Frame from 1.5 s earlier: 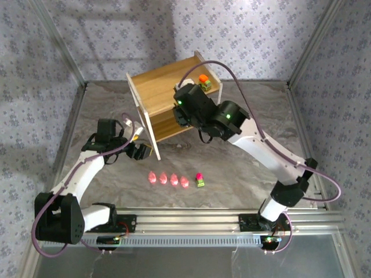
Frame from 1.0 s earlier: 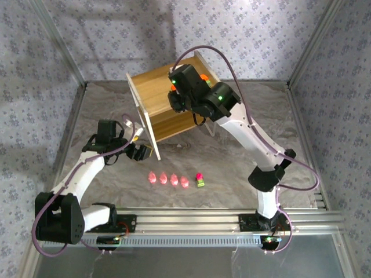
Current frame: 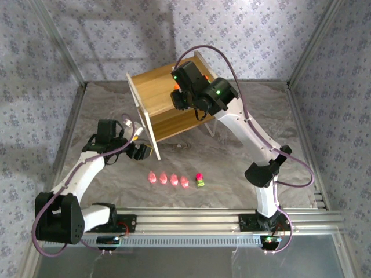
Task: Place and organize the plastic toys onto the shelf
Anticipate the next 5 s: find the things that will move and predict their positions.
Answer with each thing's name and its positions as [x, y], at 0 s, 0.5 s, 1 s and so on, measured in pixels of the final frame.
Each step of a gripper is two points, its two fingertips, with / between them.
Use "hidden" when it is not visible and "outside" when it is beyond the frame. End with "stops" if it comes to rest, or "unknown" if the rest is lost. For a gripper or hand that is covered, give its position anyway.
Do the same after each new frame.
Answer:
robot's left gripper: [138, 138]/[151, 148] [137, 138]/[151, 148] [137, 138]/[151, 148] [138, 141]/[151, 152] [138, 146]/[150, 158] stops
robot's right gripper: [177, 98]/[186, 95] [176, 94]/[186, 90] [175, 93]/[185, 89] [190, 113]/[201, 109] [195, 147]/[208, 142] [199, 167]/[213, 164] [195, 179]/[210, 176] [194, 183]/[207, 181] [195, 184]/[206, 182] [197, 184]/[207, 183] [198, 184]/[206, 183]

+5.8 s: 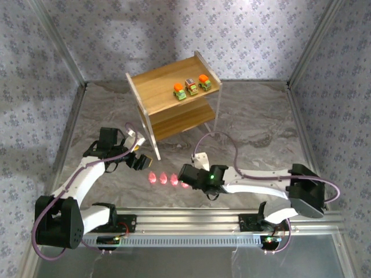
green toy truck with pink drum: hidden hidden [176, 110] hidden hidden hidden hidden hidden [160, 97] stops
robot's left gripper: [139, 149]/[151, 159] [137, 144]/[150, 155] [136, 138]/[149, 149] [136, 138]/[149, 148] [136, 139]/[149, 149] [136, 139]/[149, 149] [136, 138]/[149, 148] [136, 138]/[149, 148] [135, 140]/[149, 150] [134, 144]/[148, 154] [135, 148]/[148, 158]
robot's right gripper: [196, 177]/[203, 175] [187, 152]/[195, 150] [177, 123]/[186, 120] [163, 108]/[171, 105] [160, 105]/[168, 102] [159, 103]/[169, 100] [159, 102]/[169, 98] [156, 101]/[168, 96] [173, 125]/[186, 119] [181, 151]/[198, 144] [187, 170]/[203, 165]

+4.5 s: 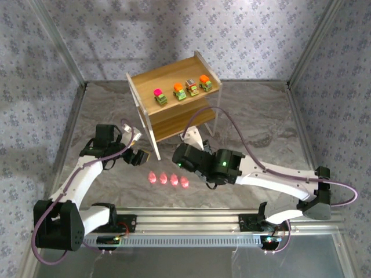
robot's right gripper: [182, 151]/[198, 145] [187, 170]/[203, 165] [181, 182]/[194, 177] [181, 189]/[194, 183] [183, 188]/[195, 183] [183, 187]/[193, 184] [183, 186]/[192, 183] [183, 185]/[190, 182] [180, 167]/[188, 164] [183, 169]/[194, 165] [184, 179]/[195, 175]

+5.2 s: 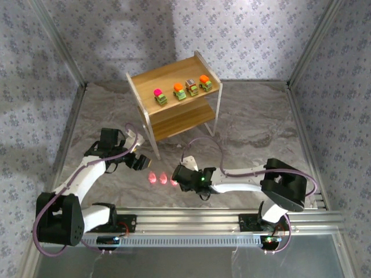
robot's right gripper: [184, 180]/[195, 176] [189, 176]/[200, 173] [189, 174]/[201, 171] [183, 177]/[193, 172] [188, 175]/[193, 173] [191, 175]/[197, 174] [183, 180]/[189, 179] [184, 179]/[193, 177] [180, 178]/[190, 174] [182, 181]/[191, 176] [180, 182]/[189, 177]

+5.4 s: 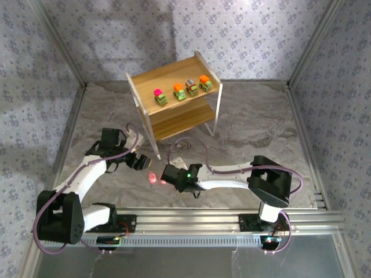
robot's right gripper: [181, 182]/[189, 176] [182, 181]/[190, 176] [186, 180]/[191, 177] [189, 180]/[194, 178] [187, 180]/[195, 178] [190, 176]/[198, 174] [192, 174]/[200, 172] [184, 176]/[195, 172] [182, 175]/[193, 171] [184, 175]/[195, 171] [188, 174]/[199, 170]

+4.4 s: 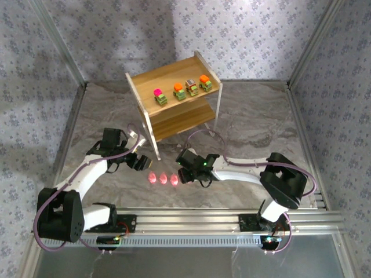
robot's right gripper: [184, 176]/[195, 172] [187, 173]/[198, 170] [192, 175]/[203, 172] [193, 176]/[205, 173] [190, 178]/[202, 176] [189, 181]/[201, 179] [187, 185]/[199, 183] [185, 186]/[196, 184] [178, 183]/[190, 181] [179, 174]/[192, 171] [187, 168]/[199, 166]

